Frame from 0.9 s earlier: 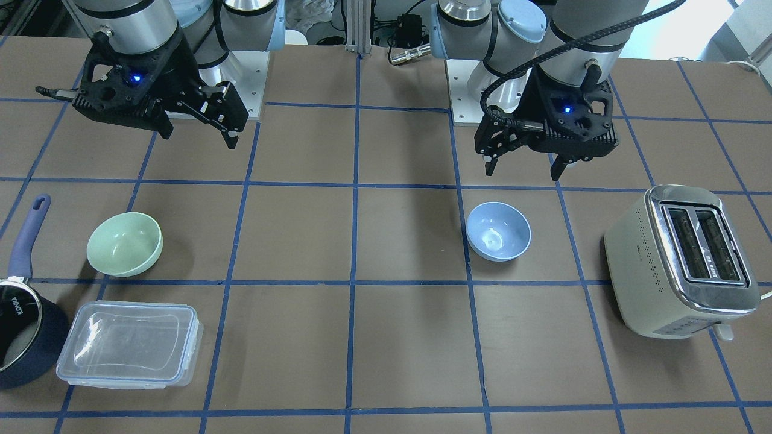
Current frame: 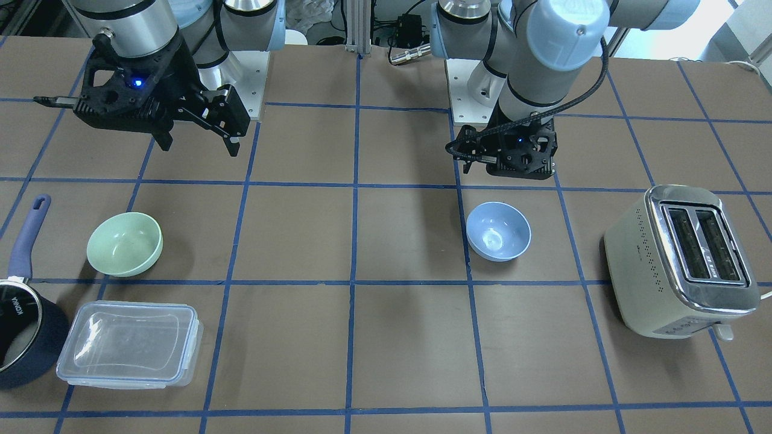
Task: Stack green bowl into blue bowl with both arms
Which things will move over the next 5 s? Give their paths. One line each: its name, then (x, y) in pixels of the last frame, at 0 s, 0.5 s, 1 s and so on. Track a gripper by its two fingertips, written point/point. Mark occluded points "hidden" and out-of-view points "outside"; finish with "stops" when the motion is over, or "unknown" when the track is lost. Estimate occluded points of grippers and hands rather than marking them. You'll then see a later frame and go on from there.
blue bowl: (498, 231) (498, 232) (497, 232) (471, 234) (410, 236) (355, 238) (342, 241) (335, 244) stops
green bowl: (124, 244) (124, 244) (124, 244) (124, 244) (124, 244) (124, 244) (124, 244) (124, 244) (126, 243) (131, 239) (139, 235)
robot's left gripper: (518, 176)/(468, 172) (491, 210)/(450, 206) (480, 219)/(450, 217) (453, 225)/(451, 225) (371, 227)/(369, 227) (323, 233)/(321, 233) (334, 234)/(314, 235) (429, 215)/(379, 214) (524, 177)/(471, 170) (560, 172)/(504, 164) (570, 165)/(512, 158)
robot's right gripper: (234, 151)/(173, 146) (234, 156)/(172, 151) (235, 162)/(174, 156) (237, 169)/(177, 164) (233, 167)/(172, 163) (203, 174)/(141, 172) (135, 191)/(79, 194) (115, 218)/(68, 222) (121, 236)/(80, 240) (109, 241)/(98, 242) (106, 238)/(104, 238)

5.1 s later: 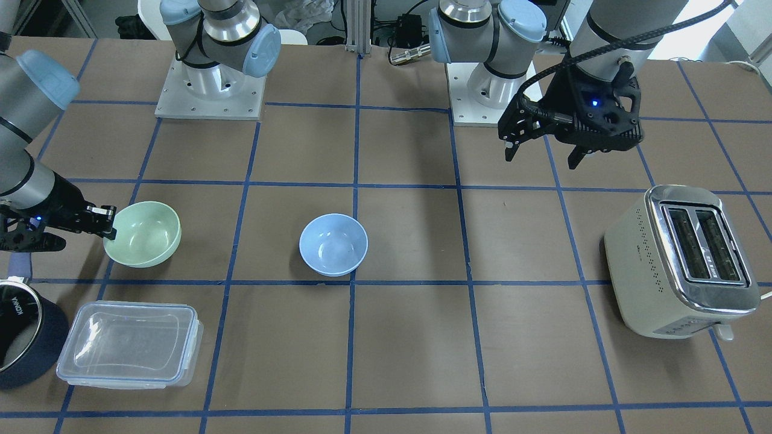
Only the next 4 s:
green bowl: (142, 234) (231, 234) (317, 227) (328, 230) (331, 235) (332, 239) stops
robot's right gripper: (115, 236)/(113, 236) (201, 232)/(200, 232) (284, 223)/(282, 223) (298, 222)/(296, 222) (300, 230)/(298, 230) (308, 235)/(286, 233) (295, 217)/(245, 212) (226, 151)/(164, 146) (196, 107)/(133, 102)

